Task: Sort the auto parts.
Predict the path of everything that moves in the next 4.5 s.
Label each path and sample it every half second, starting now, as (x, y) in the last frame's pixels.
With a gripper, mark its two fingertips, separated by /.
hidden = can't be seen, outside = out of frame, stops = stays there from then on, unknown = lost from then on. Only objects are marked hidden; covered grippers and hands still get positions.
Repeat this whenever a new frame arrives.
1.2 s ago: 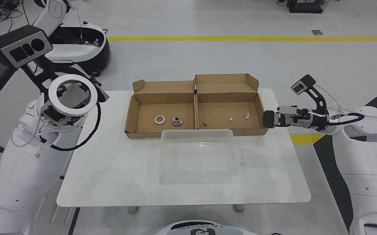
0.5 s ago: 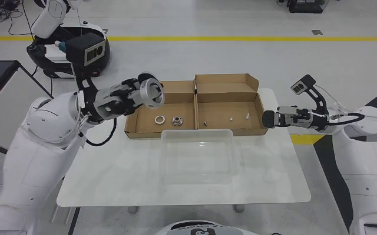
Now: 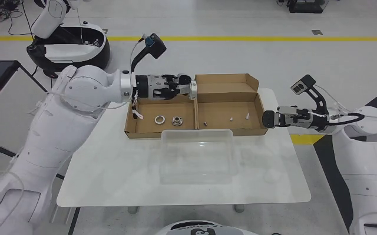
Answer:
silver metal ring: (193, 89) (183, 92) hidden hidden hidden hidden (148, 120) stops
robot's left gripper: (193, 87)/(193, 87) (180, 90)/(180, 91) (150, 98)/(151, 99) (139, 113)/(139, 113) (141, 116)/(141, 116) (143, 119)/(143, 119) (130, 106)/(155, 117) (158, 85)/(181, 100) (171, 83)/(189, 105) (151, 94)/(166, 122)

